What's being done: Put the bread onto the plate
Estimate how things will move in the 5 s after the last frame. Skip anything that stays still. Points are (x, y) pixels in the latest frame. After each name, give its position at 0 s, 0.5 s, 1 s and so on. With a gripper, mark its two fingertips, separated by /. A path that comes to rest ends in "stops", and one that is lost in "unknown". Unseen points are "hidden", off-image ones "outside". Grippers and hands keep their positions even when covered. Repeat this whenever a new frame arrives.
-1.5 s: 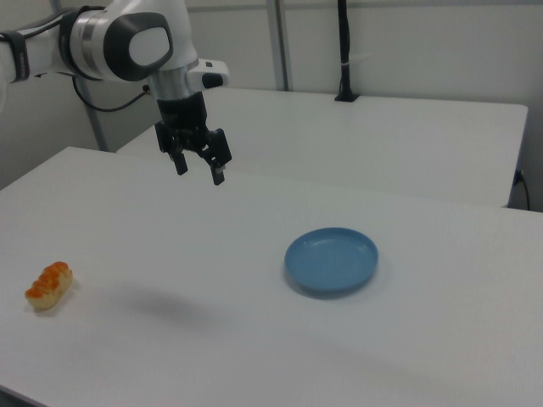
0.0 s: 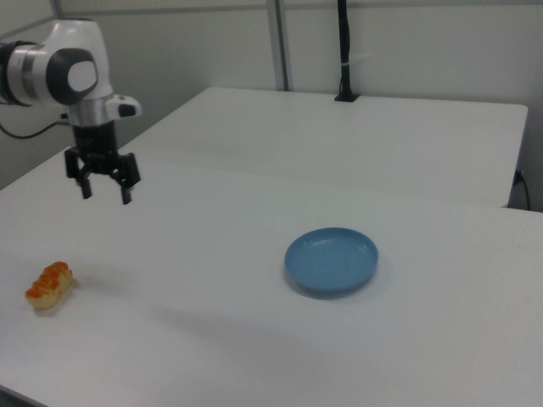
orange-topped bread roll: (49, 286) (49, 286) (49, 286) (45, 284) (110, 271) (195, 255) (280, 239) (300, 243) (316, 249) (330, 254) (330, 254)
gripper: (127, 204)/(91, 200) (84, 247)/(49, 243) (64, 275)/(30, 274) (59, 285)/(41, 285) (83, 234)/(70, 234) (207, 212)/(193, 210) (296, 236)/(283, 234) (320, 236)/(307, 234) (339, 253)/(314, 249) (331, 207)/(296, 201) (233, 173)/(197, 164)

